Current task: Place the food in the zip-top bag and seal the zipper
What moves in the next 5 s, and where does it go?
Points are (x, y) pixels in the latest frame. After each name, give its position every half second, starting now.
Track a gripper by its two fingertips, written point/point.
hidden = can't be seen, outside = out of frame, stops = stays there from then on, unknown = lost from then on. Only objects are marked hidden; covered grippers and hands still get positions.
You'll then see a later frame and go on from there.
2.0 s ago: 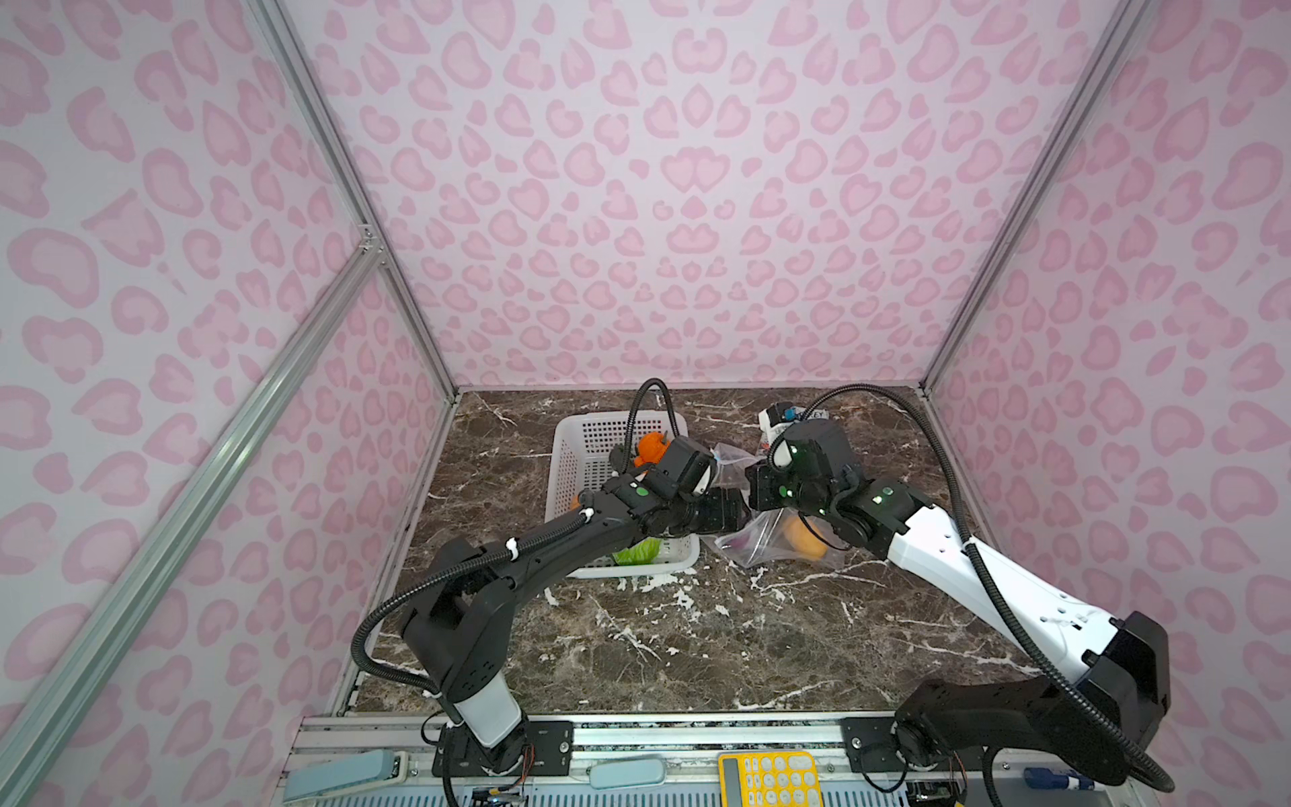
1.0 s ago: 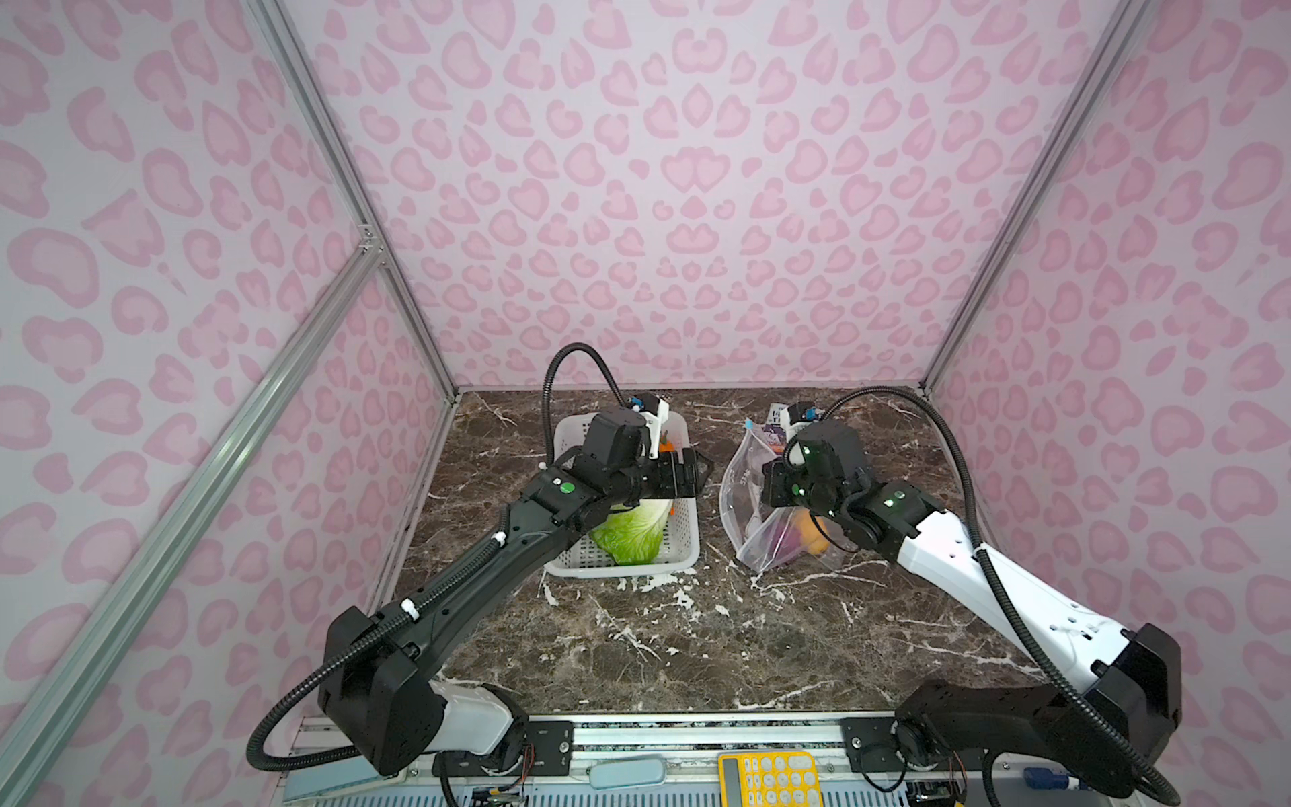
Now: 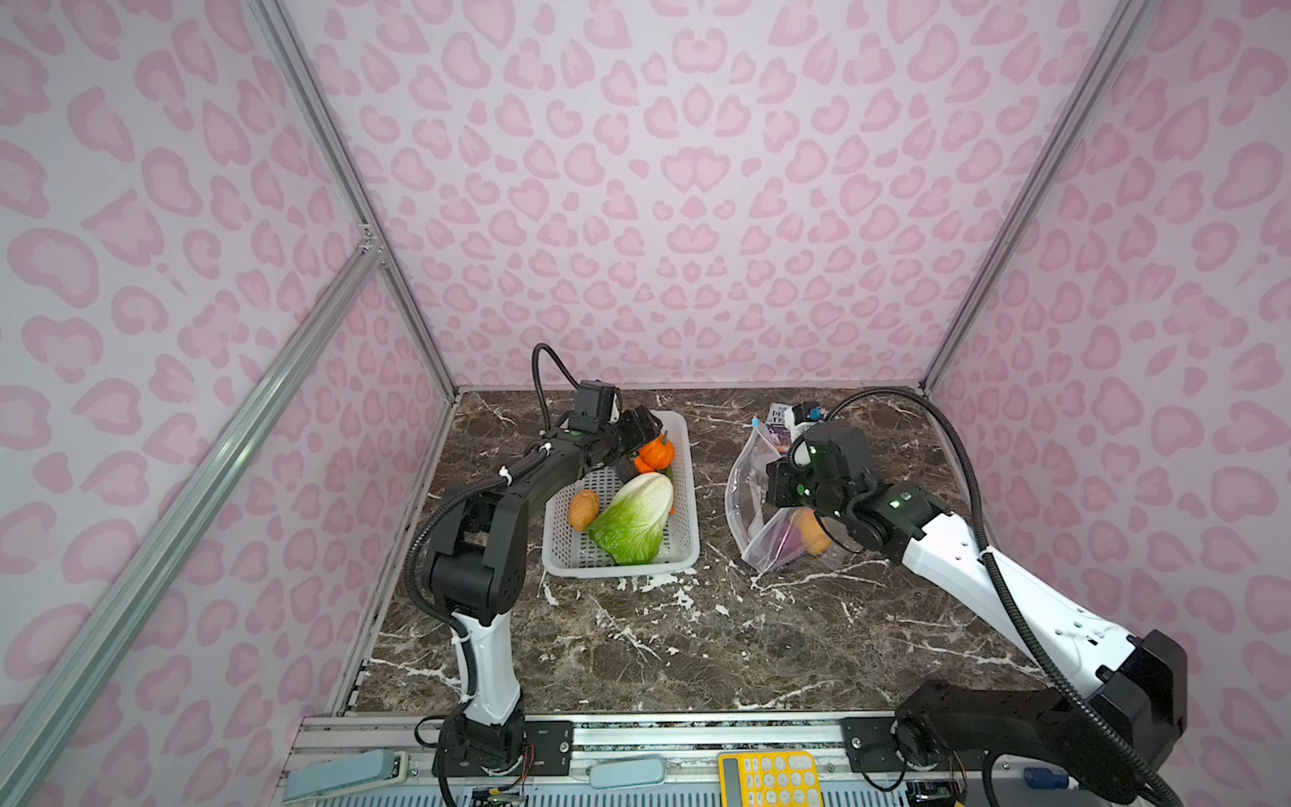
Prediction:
carrot with green leaves: (641, 462) (641, 462) (641, 462) (641, 462) (635, 464) (617, 478) stops
dark eggplant: (625, 470) (625, 470) (625, 470) (625, 470) (623, 472) (601, 488) stops
robot's left gripper: (631, 444)/(661, 424) (638, 456)/(664, 436) (647, 450)/(662, 437) (639, 433)/(655, 421) (631, 435)/(648, 426) (615, 455)/(633, 444) (608, 459)/(635, 442) (610, 469)/(639, 453) (621, 464)/(645, 451) (625, 471)/(652, 458) (624, 455)/(644, 446)

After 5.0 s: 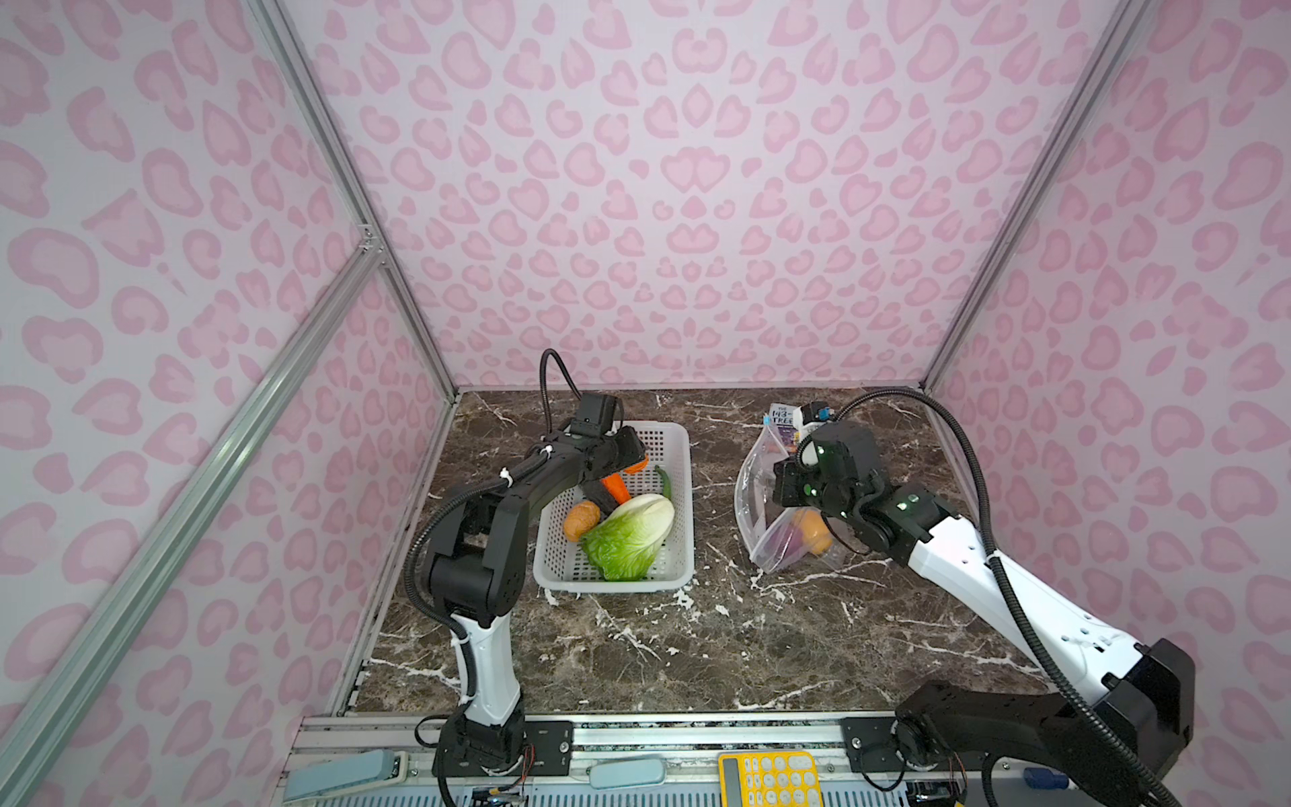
round orange fruit: (629, 456) (658, 444) (730, 468) (754, 496) (752, 500) (744, 524) stops
robot's left gripper: (625, 457)/(644, 448) (645, 443)/(665, 436) (722, 466)/(741, 467) (749, 495)/(769, 498) (744, 502)/(766, 503) (722, 515)/(749, 516) (723, 504)/(758, 505) (689, 488)/(724, 485) (611, 469)/(645, 456) (599, 472)/(631, 460) (603, 475)/(634, 463)

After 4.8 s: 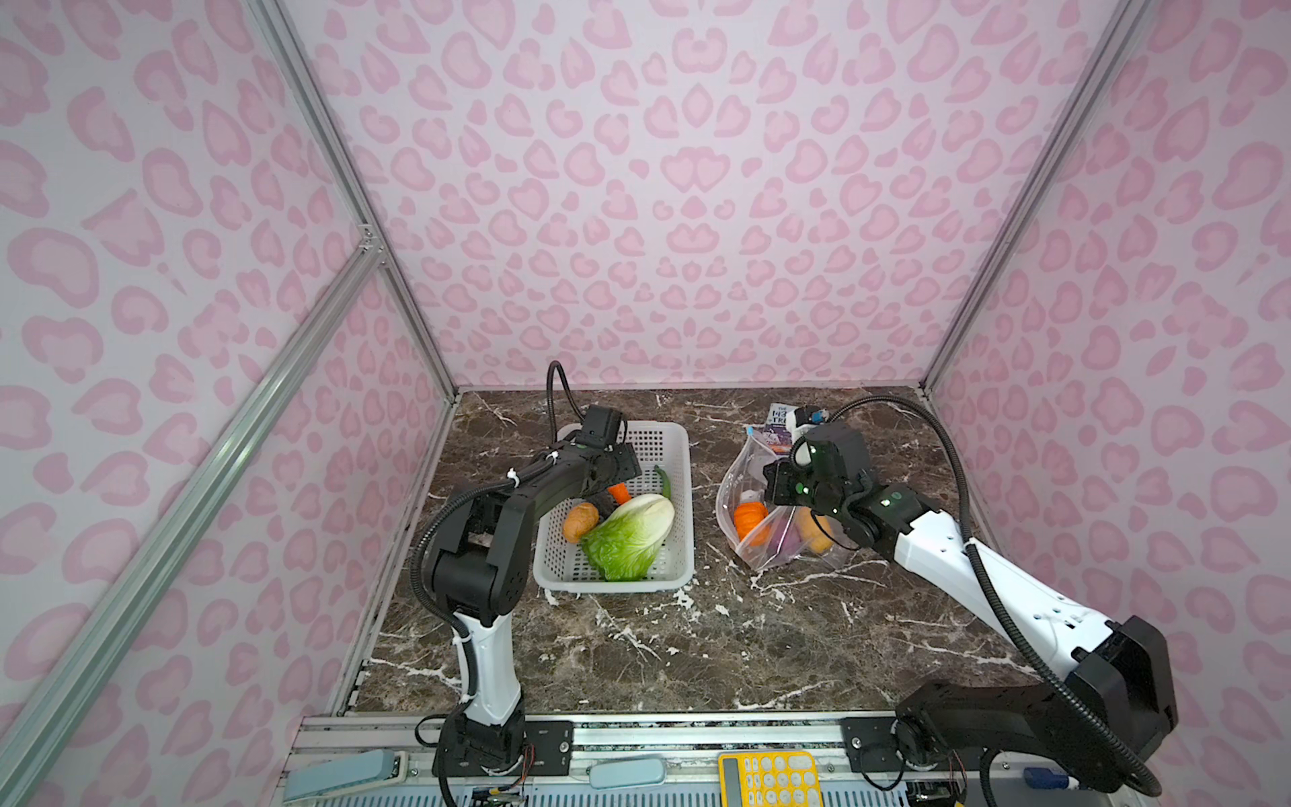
carrot with green leaves: (615, 484) (619, 484) (622, 483) (622, 478) (617, 465) (627, 449) (670, 448) (715, 463) (740, 476) (751, 493) (755, 509)
robot's left gripper: (602, 476)/(633, 464) (606, 477)/(636, 466) (610, 473)/(634, 465) (613, 464)/(628, 459) (604, 434)/(619, 429) (609, 410)/(625, 406) (659, 419)/(676, 416) (705, 424)/(722, 424) (732, 433)/(748, 434) (745, 456)/(761, 459) (749, 469)/(766, 471)

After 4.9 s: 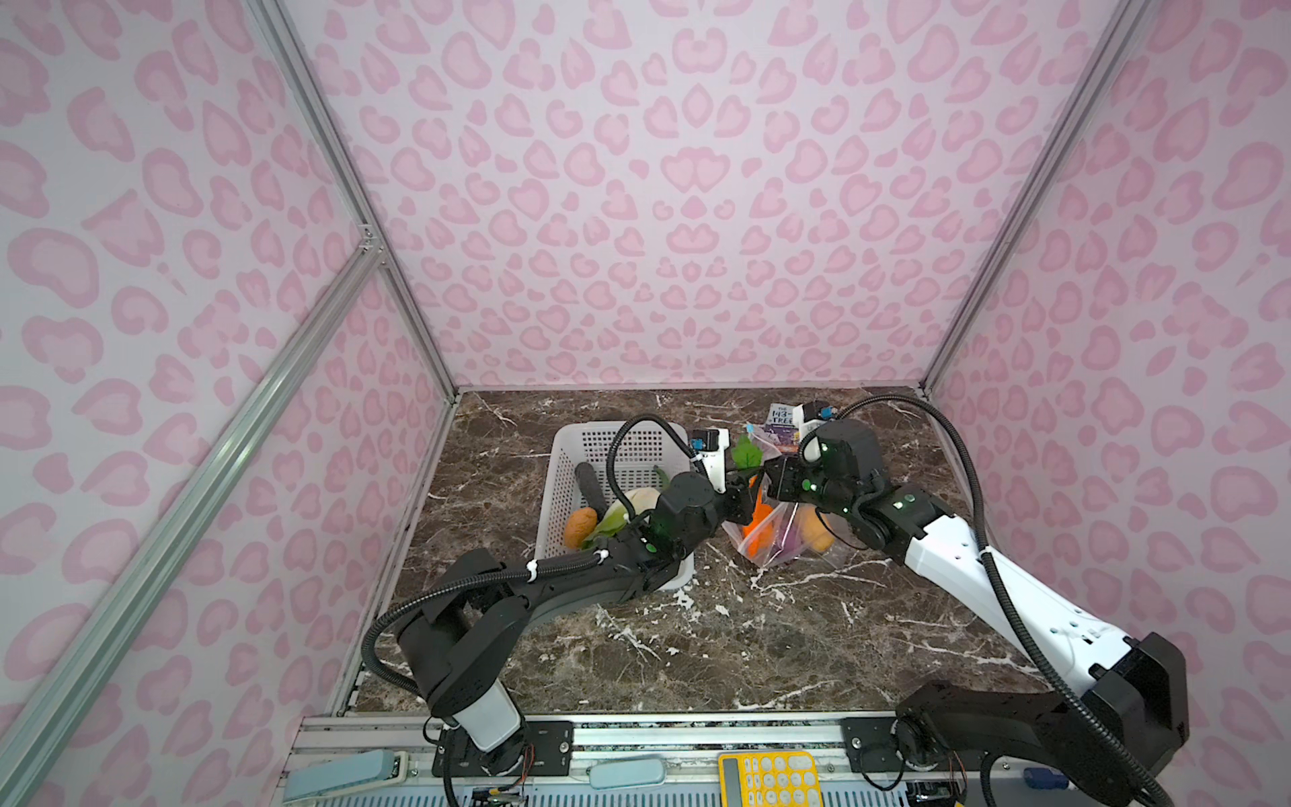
round orange fruit: (758, 527) (758, 524) (757, 521) (756, 518) (756, 518) (758, 514) (761, 503) (799, 487) (817, 491) (807, 498) (803, 498)
carrot with green leaves: (754, 506) (756, 520) (759, 533) (761, 547) (762, 547) (760, 537) (753, 514) (778, 498) (788, 514) (780, 527) (779, 527)
clear zip-top bag: (783, 504) (783, 504) (783, 504) (783, 504) (784, 504) (783, 499) (778, 487) (800, 481) (809, 495) (801, 504) (799, 504)
yellow potato: (817, 531) (816, 530) (816, 529) (815, 529) (815, 529) (805, 526) (782, 519) (810, 523) (839, 533) stops
purple onion: (789, 537) (789, 537) (789, 537) (789, 537) (789, 537) (778, 536) (751, 535) (783, 537) (815, 546) stops
robot's left gripper: (747, 467)/(763, 470) (741, 475)/(778, 480) (706, 465)/(744, 468) (690, 502)/(715, 502) (713, 502)/(737, 502) (736, 509)/(737, 509) (737, 446)/(738, 446) (780, 445)/(780, 445) (765, 495)/(766, 495) (720, 485)/(745, 482) (624, 454)/(657, 447)
robot's right gripper: (765, 465)/(766, 465) (767, 462)/(768, 462) (767, 468)/(768, 469) (766, 469)/(767, 469) (764, 471)/(766, 471) (768, 470)/(769, 470) (826, 454)/(828, 454) (846, 431)/(847, 431) (825, 451)/(826, 451) (800, 458)/(802, 459) (795, 455)/(796, 456)

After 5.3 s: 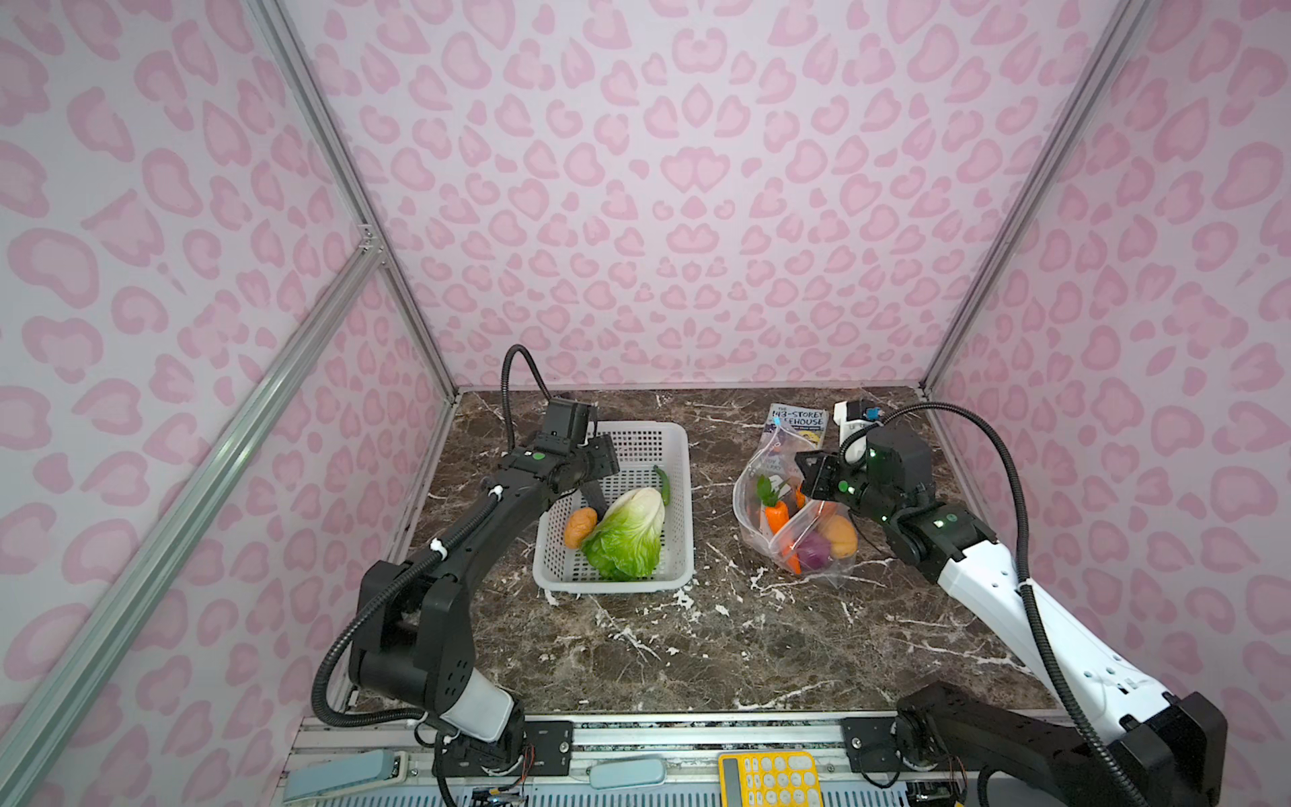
dark eggplant: (591, 488) (591, 488) (593, 488) (596, 480) (599, 466) (651, 463) (703, 459) (736, 467) (752, 479) (758, 487) (757, 492)
robot's left gripper: (580, 463)/(613, 454) (576, 478)/(606, 470) (579, 494)/(608, 486) (589, 486)/(605, 481) (586, 455)/(603, 449) (601, 433)/(618, 427) (692, 435)/(709, 434) (743, 463)/(760, 466) (754, 478)/(771, 482) (757, 455)/(775, 458) (745, 481)/(763, 483)
robot's right gripper: (796, 457)/(797, 457) (796, 463)/(797, 463) (796, 462)/(797, 462) (800, 459)/(802, 459) (800, 459)/(801, 459) (788, 464)/(789, 464) (784, 465)/(785, 466) (782, 465)/(783, 465) stops

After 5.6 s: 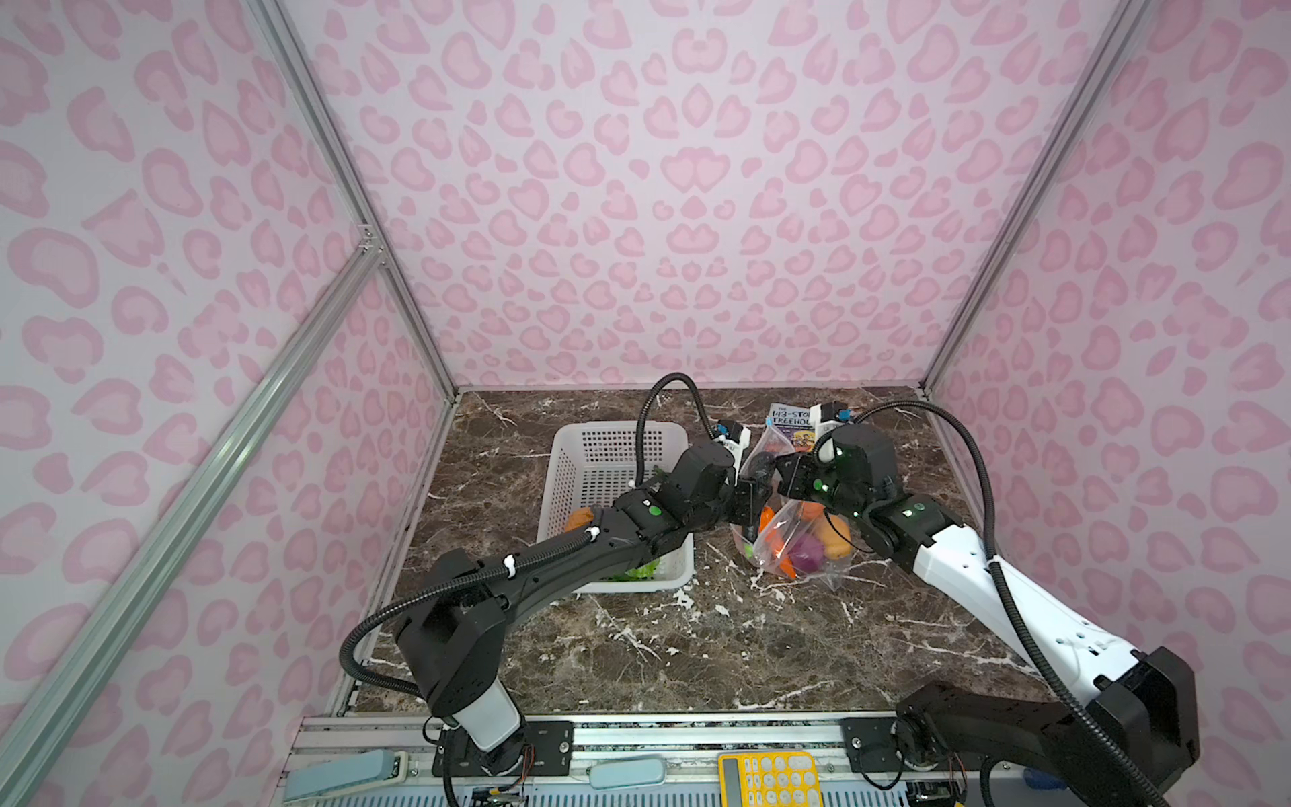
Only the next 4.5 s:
round orange fruit: (805, 506) (803, 506) (801, 506) (798, 505) (794, 504) (791, 502) hidden hidden hidden (771, 492)
carrot with green leaves: (773, 535) (773, 535) (773, 536) (772, 537) (770, 538) (758, 536) (725, 525) (746, 516) (772, 510) (754, 516)
clear zip-top bag: (795, 510) (791, 510) (788, 509) (787, 507) (788, 506) (784, 502) (771, 495) (781, 493) (788, 495) (779, 500)
yellow potato: (833, 537) (831, 537) (828, 537) (824, 537) (820, 537) (802, 536) (765, 521) (788, 519) (806, 539) (799, 535)
purple onion: (805, 553) (802, 553) (800, 553) (797, 552) (795, 551) (780, 551) (736, 556) (753, 559) (784, 556) (779, 555)
robot's left gripper: (754, 488)/(771, 491) (760, 490)/(778, 493) (742, 485)/(774, 489) (720, 479)/(753, 481) (721, 487)/(742, 488) (741, 476)/(741, 476) (767, 457)/(768, 457) (768, 465)/(768, 465) (745, 482)/(748, 482) (669, 450)/(699, 446)
robot's right gripper: (775, 461)/(776, 461) (771, 460)/(772, 461) (767, 461)/(768, 461) (777, 461)/(778, 461) (778, 460)/(780, 460) (790, 461)/(791, 461) (813, 460)/(814, 460) (826, 441)/(827, 441) (797, 458)/(798, 458) (788, 455)/(790, 455)

